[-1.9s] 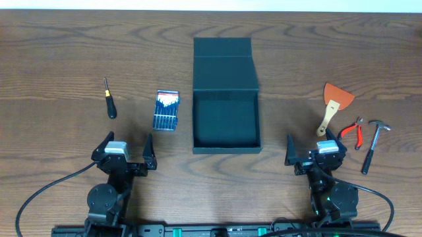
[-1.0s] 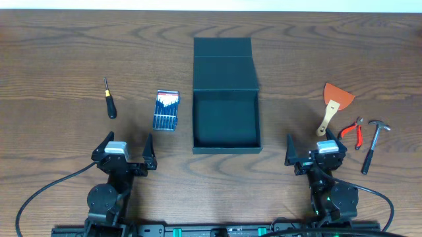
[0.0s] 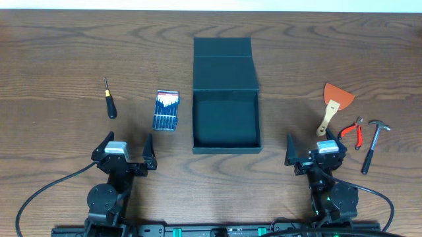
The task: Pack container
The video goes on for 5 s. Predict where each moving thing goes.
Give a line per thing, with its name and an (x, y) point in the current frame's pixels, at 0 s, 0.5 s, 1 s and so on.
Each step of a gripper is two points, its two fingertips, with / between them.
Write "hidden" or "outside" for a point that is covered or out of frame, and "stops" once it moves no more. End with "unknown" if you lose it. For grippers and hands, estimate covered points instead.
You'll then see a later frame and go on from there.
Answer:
robot's left gripper: (114, 133)/(149, 135) (114, 133)/(149, 135) (111, 128)/(148, 129) (117, 103)/(154, 104) (117, 105)/(153, 107) (115, 108)/(151, 109) stops
robot's right gripper: (289, 135)/(325, 130) (288, 135)/(324, 129) (294, 132)/(329, 130) (328, 122)/(369, 133) (331, 99)/(367, 113) (316, 109)/(346, 122) (307, 113)/(335, 126) (304, 112)/(331, 125) (315, 113)/(341, 128) (319, 116)/(340, 128) (324, 121)/(334, 127)

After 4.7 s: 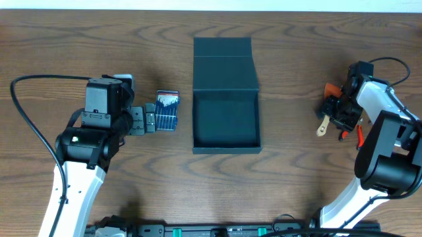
orange scraper with wooden handle: (335, 107) (337, 107) (338, 108) (331, 102) (278, 94) (233, 83) (218, 85) (217, 101) (221, 108) (223, 115) (224, 124)
robot's right gripper: (321, 118)/(337, 127) (325, 122)/(333, 126) (327, 123)/(331, 125) (323, 126)/(327, 128) (288, 106)/(292, 105) (247, 117)/(250, 112) (239, 103)/(241, 99) (237, 113)/(238, 109) (241, 116)/(242, 112) (239, 121)/(241, 113) (236, 123)/(241, 109)

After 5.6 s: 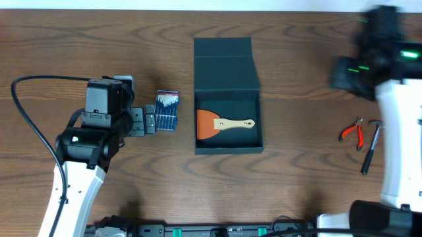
red-handled pliers: (354, 132) (354, 132) (354, 132) (354, 132) (354, 132) (354, 132) (351, 125) (347, 126) (339, 122) (290, 110) (239, 110)
robot's right gripper: (337, 81)/(364, 89) (353, 116)/(374, 133) (342, 122)/(362, 139) (337, 126)/(356, 141) (335, 122)/(354, 136) (332, 121)/(350, 134) (336, 123)/(343, 128) (338, 125)/(340, 126) (327, 127)/(328, 128) (264, 117)/(265, 115) (243, 119)/(244, 117)

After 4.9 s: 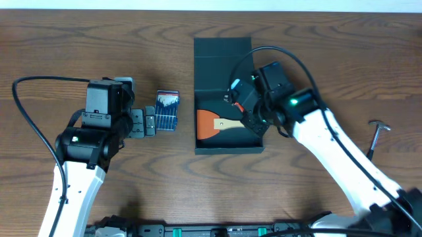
red-handled pliers: (239, 107) (237, 119) (237, 125) stops
robot's right gripper: (245, 117)/(246, 116) (239, 128)/(240, 127) (231, 144)/(247, 122) (277, 75)/(315, 70) (391, 79)/(410, 114) (385, 97)/(397, 130) (375, 110)/(391, 138) (380, 106)/(396, 133) (377, 109)/(393, 136) (372, 114)/(388, 139) (371, 117)/(384, 140)

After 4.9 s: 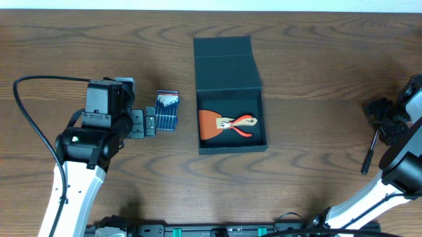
small hammer with black grip: (374, 145) (374, 145) (371, 145) (370, 146) (372, 149) (374, 152) (377, 153) (380, 153) (383, 152) stops
robot's right gripper: (370, 116)/(385, 141) (372, 120)/(383, 137) (374, 124)/(380, 134) (375, 126)/(381, 135) (376, 127)/(381, 135) (376, 128)/(381, 135) (377, 128)/(382, 135) (378, 128)/(383, 134) stops

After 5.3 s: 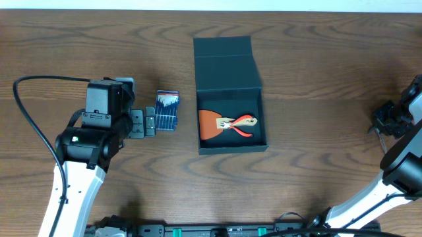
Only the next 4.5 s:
small hammer with black grip: (385, 151) (379, 145) hidden hidden hidden hidden (232, 104) (231, 109) (229, 113) (227, 118)
robot's right gripper: (378, 126)/(382, 130) (365, 122)/(369, 126) (335, 95)/(341, 97) (255, 75)/(261, 71) (218, 94)/(223, 90) (213, 110)/(217, 106) (213, 113)/(217, 109) (213, 119)/(216, 115) (208, 122)/(212, 118) (209, 128)/(212, 124)

